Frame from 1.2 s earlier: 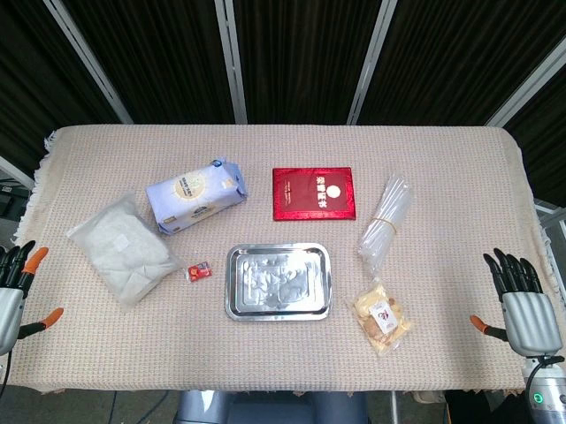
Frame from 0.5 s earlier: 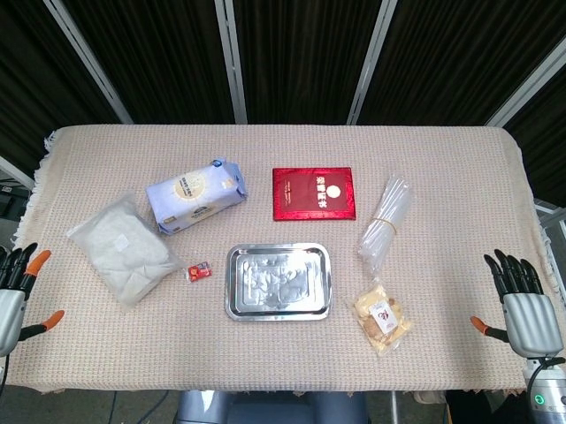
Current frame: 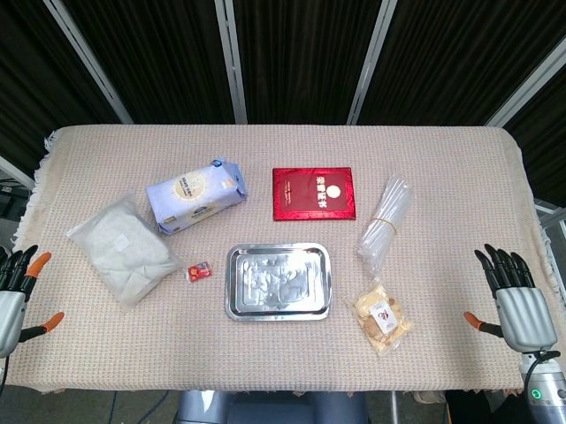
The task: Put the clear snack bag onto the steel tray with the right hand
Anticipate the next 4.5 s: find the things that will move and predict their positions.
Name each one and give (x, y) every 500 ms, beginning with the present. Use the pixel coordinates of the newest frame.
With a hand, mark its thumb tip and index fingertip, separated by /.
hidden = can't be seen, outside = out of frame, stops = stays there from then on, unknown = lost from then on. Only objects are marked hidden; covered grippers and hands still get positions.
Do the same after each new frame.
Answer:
clear snack bag: (380, 318) (380, 318) (380, 318) (380, 318) (383, 321) (366, 314) (318, 298) (291, 289) (291, 280) (291, 280)
right robot hand: (465, 314)/(476, 251) (428, 320)/(417, 261) (397, 339)/(360, 289) (391, 350)/(347, 308) (390, 344)/(356, 310) (366, 335)/(341, 305) (318, 320)/(294, 289) (298, 302)/(269, 266) (340, 274)/(312, 227) (389, 261)/(375, 213)

